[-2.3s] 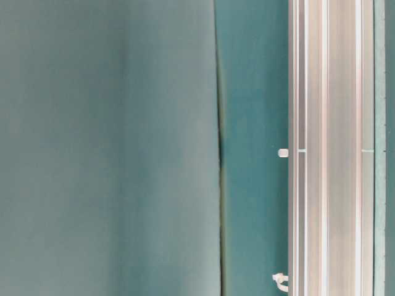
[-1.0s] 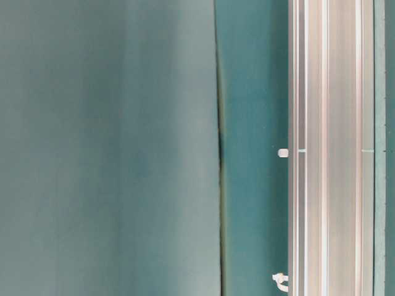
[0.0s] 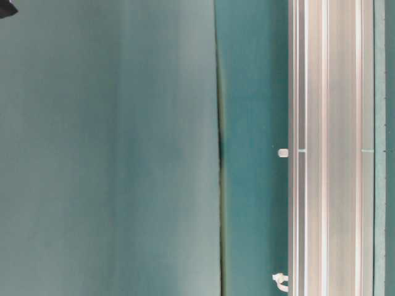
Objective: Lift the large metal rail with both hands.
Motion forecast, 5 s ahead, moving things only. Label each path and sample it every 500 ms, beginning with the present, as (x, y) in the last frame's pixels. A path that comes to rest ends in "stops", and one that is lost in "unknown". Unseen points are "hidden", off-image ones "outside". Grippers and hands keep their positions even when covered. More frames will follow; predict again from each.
large silver metal rail: (331, 149) (331, 149) (331, 149) (331, 149) (331, 149) (331, 149) (331, 149) (304, 147) (178, 146) hidden hidden

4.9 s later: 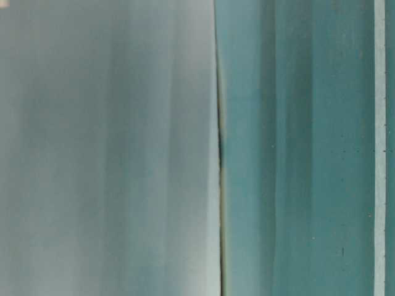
large silver metal rail: hidden hidden hidden hidden (24, 149) (110, 150) (197, 150) (266, 150) (299, 150) (323, 150) (331, 149)

